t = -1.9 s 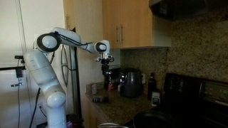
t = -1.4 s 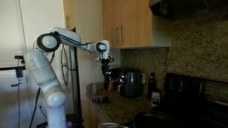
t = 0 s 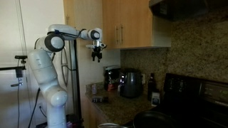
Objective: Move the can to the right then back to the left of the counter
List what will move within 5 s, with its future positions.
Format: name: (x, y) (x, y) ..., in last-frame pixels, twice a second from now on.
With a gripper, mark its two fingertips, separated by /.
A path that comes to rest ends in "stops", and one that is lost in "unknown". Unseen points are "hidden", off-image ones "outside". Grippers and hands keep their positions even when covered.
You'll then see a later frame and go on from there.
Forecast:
gripper: (99, 62)/(94, 61) (94, 64)/(88, 63) (91, 64)/(84, 63) (89, 75)/(83, 74) (87, 80)/(82, 79) (87, 81)/(82, 79) (91, 85)/(87, 83) (92, 86)/(88, 84) (95, 81)/(91, 79) (99, 78)/(94, 76) (96, 79)/(92, 78)

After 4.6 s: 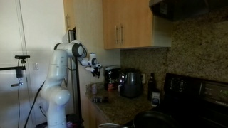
gripper: (99, 78)/(94, 76) (95, 80)/(91, 78) (96, 81)/(92, 79) (96, 83)/(92, 81) (96, 86)/(92, 85) (95, 89)/(92, 87) (94, 89)/(93, 89) (97, 89)/(93, 88) (98, 88)/(94, 86) stops

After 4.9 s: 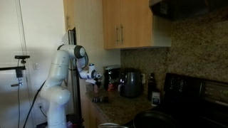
pink soda can: (96, 88) (98, 87) (101, 86) (104, 84) (110, 76) (108, 84) (106, 87) (113, 92) (119, 98) (121, 102) (122, 105)
gripper: (99, 87)/(94, 86) (98, 87)/(95, 87) (100, 86)/(98, 86) (106, 84)/(104, 84) (110, 76)/(109, 76) (108, 84)/(108, 83) (105, 88)/(106, 87) (113, 91)/(114, 91) (118, 98)/(119, 96) (120, 101)/(122, 100) (123, 107)/(126, 106)

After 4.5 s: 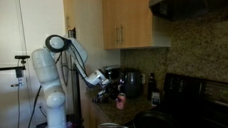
pink soda can: (121, 101) (122, 105) (124, 109) (125, 112) stops
gripper: (120, 101)/(122, 100) (123, 107)/(126, 105) (123, 110)/(126, 108) (124, 112)/(126, 110) (122, 111)/(128, 107) (119, 109)/(126, 105) (115, 102)/(122, 98) (114, 100)/(120, 96) (113, 98)/(121, 95) (113, 98)/(122, 94) (117, 99)/(126, 96)

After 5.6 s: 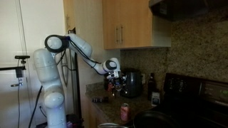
gripper: (116, 98)/(126, 96) (118, 99)/(127, 101) (118, 100)/(127, 101) (120, 101)/(129, 104) (121, 103)/(130, 106) (121, 104)/(129, 107) (120, 106)/(128, 110) (119, 108)/(128, 112) (119, 109)/(128, 112) (121, 110)/(127, 112) (121, 110)/(128, 112)

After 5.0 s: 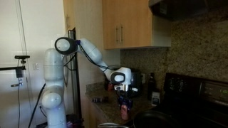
pink soda can: (125, 111) (124, 106) (123, 101) (121, 95) (111, 84) (107, 84) (99, 80) (95, 79) (93, 80) (93, 82) (94, 86)
gripper: (121, 110)/(128, 112) (122, 108)/(129, 110) (120, 96)/(127, 97) (118, 95)/(125, 96) (108, 83)/(114, 83) (104, 84)/(111, 83) (97, 81)/(103, 80) (93, 79)/(98, 77) (91, 81)/(95, 80) (92, 82)/(96, 81) (93, 85)/(97, 84)

